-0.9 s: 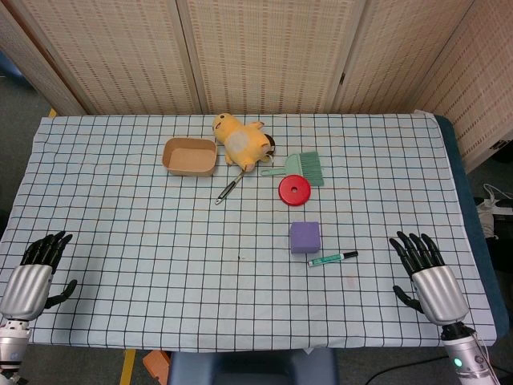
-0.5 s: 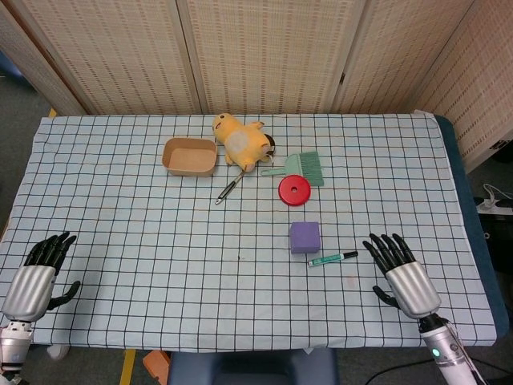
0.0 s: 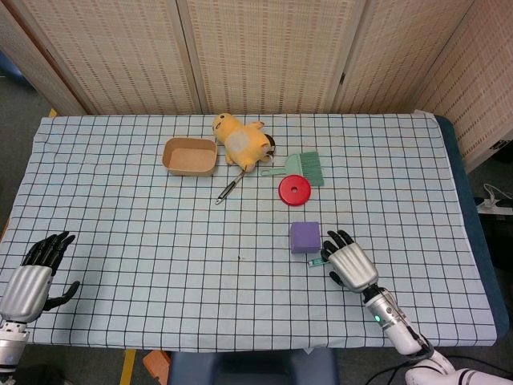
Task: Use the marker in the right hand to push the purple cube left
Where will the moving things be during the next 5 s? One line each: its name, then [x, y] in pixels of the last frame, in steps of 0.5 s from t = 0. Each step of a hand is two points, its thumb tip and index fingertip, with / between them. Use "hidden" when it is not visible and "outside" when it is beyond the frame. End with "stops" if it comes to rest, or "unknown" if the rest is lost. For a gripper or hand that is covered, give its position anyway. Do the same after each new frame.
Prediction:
purple cube: [305, 237] [305, 237] [305, 237] [305, 237] [305, 237] [305, 237] [305, 237] [305, 237] [305, 237] [292, 240] [274, 245]
green marker with black cap: [333, 259] [333, 259] [333, 259] [333, 259] [334, 263] [335, 267] [336, 267] [358, 258] [364, 234] [338, 237] [313, 240]
right robot hand: [330, 273]/[323, 257] [339, 268]/[335, 255] [338, 266]/[334, 254] [336, 266]/[330, 253] [333, 268]/[329, 256] [333, 269]/[329, 260] [334, 269]/[331, 260] [356, 261]/[355, 252] [362, 238]/[362, 228] [335, 240]/[335, 231] [309, 244]/[308, 235]

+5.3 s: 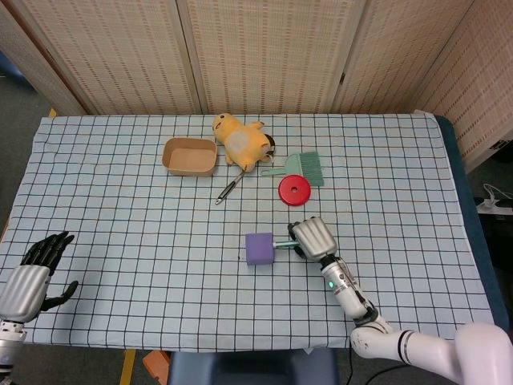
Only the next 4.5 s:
purple cube: [260, 249] [236, 257] [216, 262] [197, 268] [176, 275] [157, 283] stops
green marker with black cap: [298, 243] [276, 252] [256, 256] [237, 260] [215, 265] [196, 272] [219, 260] [266, 252] [309, 253] [312, 253]
left robot hand: [77, 282]/[74, 236] [77, 282]/[74, 236] [75, 281]/[71, 235] [73, 280]/[68, 234] [71, 279]/[66, 233] [69, 280]/[63, 233] [69, 280]/[63, 234] [71, 280]/[67, 234] stops
right robot hand: [295, 247]/[293, 238] [274, 256]/[271, 247] [254, 260]/[252, 251] [235, 264]/[232, 255] [215, 269]/[211, 260] [196, 276]/[192, 266] [219, 264]/[215, 255] [265, 256]/[262, 246] [315, 261]/[307, 239] [329, 267]/[313, 227]

